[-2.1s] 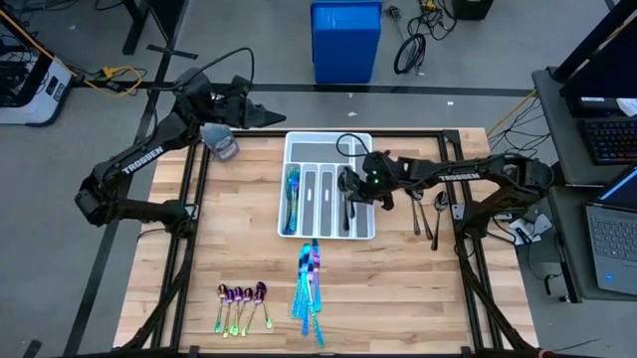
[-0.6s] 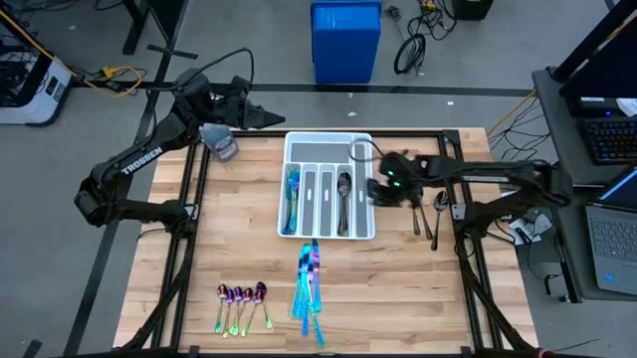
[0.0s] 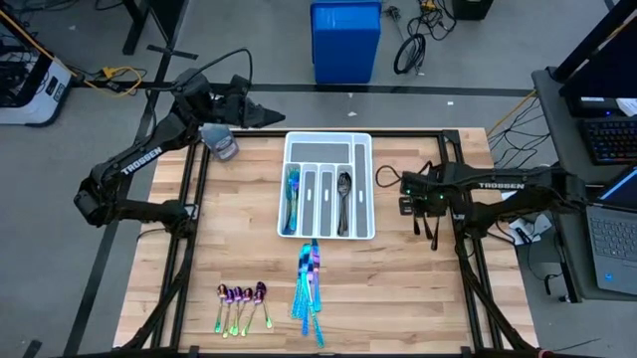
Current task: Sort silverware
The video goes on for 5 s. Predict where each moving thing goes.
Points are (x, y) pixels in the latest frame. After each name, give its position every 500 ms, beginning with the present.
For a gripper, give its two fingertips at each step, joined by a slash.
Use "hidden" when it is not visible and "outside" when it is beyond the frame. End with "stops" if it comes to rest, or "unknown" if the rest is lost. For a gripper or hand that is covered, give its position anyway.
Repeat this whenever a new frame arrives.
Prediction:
dark metal spoon: (422, 213) (423, 211) (423, 208) (423, 205) (420, 204) (405, 197) (385, 195) (359, 200) (343, 203) stops
robot's left gripper: (285, 118)/(280, 115) (285, 117)/(282, 115) (287, 118)/(284, 116) (290, 122)/(288, 120) (290, 122)/(288, 120) (290, 122)/(288, 120) (290, 121)/(288, 120) (290, 121)/(288, 120) (290, 122)/(288, 121) (290, 127)/(287, 127) (290, 127)/(286, 127)
robot's right gripper: (420, 216)/(426, 216) (416, 218)/(424, 219) (418, 214)/(426, 214) (417, 201)/(424, 201) (417, 197)/(424, 197) (419, 201)/(419, 201) (375, 175)/(375, 175) (345, 196)/(345, 196) (342, 197)/(342, 197) (343, 192)/(348, 192) (397, 190)/(405, 189)

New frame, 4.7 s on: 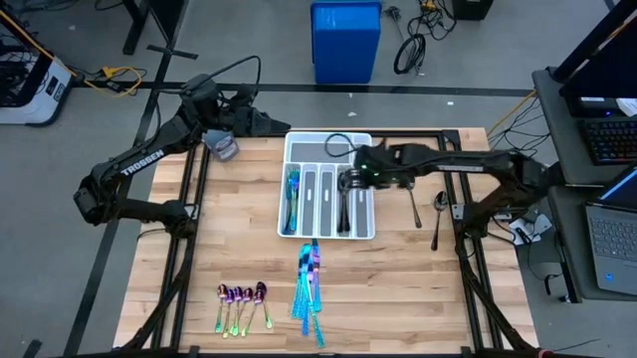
dark metal spoon: (413, 203) (413, 203) (413, 203) (413, 203) (404, 202) (381, 201) (359, 200) (345, 201) stops
robot's right gripper: (364, 184)/(370, 184) (405, 197)/(416, 195) (407, 190)/(416, 189) (405, 192)/(414, 191) (409, 199)/(413, 198) (398, 194)/(398, 194) (358, 180)/(358, 180) (347, 195)/(347, 195) (341, 194)/(346, 195) (413, 203)/(422, 203) (432, 211)/(440, 212)

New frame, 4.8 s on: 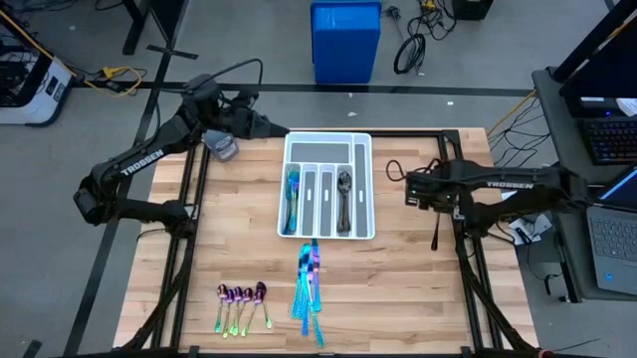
robot's right gripper: (427, 209)/(436, 210) (425, 210)/(433, 211) (432, 208)/(439, 205) (437, 206)/(444, 203) (435, 202)/(441, 200) (435, 201)/(440, 199) (433, 197)/(433, 197) (446, 200)/(446, 200) (444, 203)/(444, 203) (432, 198)/(432, 198) (431, 202)/(431, 202)

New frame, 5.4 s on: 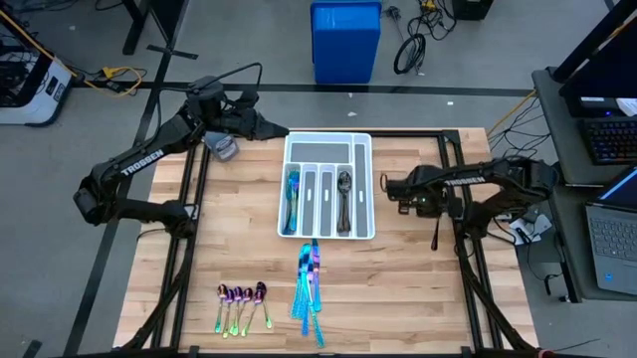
robot's right gripper: (432, 217)/(432, 217) (437, 231)/(437, 231) (438, 242)/(438, 242) (436, 251)/(436, 251) (423, 250)/(423, 250) (439, 245)/(439, 245) (428, 242)/(428, 242) (411, 229)/(411, 229) (370, 202)/(370, 202) (379, 157)/(379, 157) (424, 196)/(424, 196)

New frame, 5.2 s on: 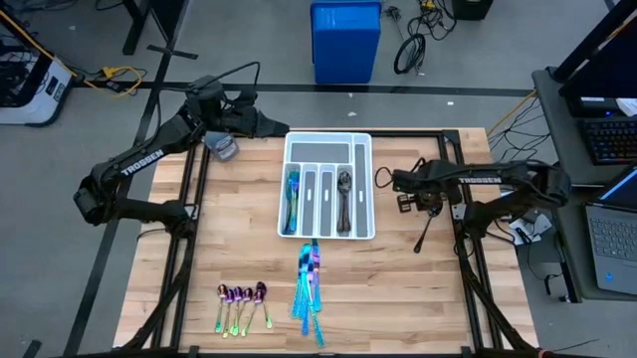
dark metal spoon: (427, 225) (427, 225) (425, 218) (418, 214) (410, 215) (410, 215) (410, 215) (403, 209) (385, 195) (362, 183) (343, 201)
robot's right gripper: (426, 208)/(426, 208) (429, 209)/(429, 209) (431, 207)/(431, 207) (411, 198)/(411, 198) (412, 204)/(412, 204) (398, 212)/(406, 213) (408, 207)/(417, 209) (411, 212)/(415, 213) (402, 204)/(403, 205) (361, 176)/(361, 176) (342, 193)/(342, 193)

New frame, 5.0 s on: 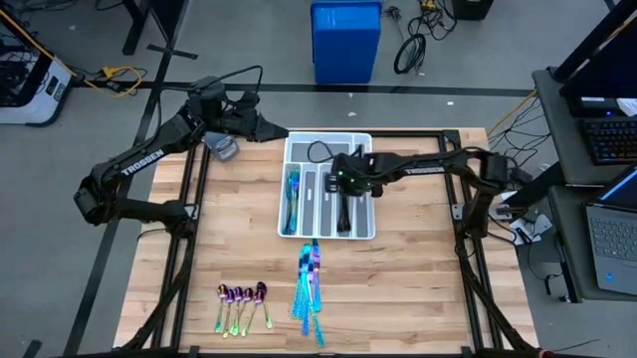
robot's left gripper: (288, 135)/(288, 133) (287, 141)/(286, 138) (260, 182)/(267, 178) (241, 229)/(256, 226) (240, 270)/(259, 271) (216, 284)/(234, 284) (214, 287)/(231, 288) (209, 300)/(231, 300) (223, 305)/(243, 306) (220, 307)/(240, 307) (211, 303)/(234, 303)
robot's right gripper: (342, 193)/(342, 193) (343, 194)/(347, 194) (354, 158)/(358, 158) (364, 157)/(369, 156) (368, 160)/(372, 158) (367, 162)/(372, 159) (366, 164)/(370, 162) stops

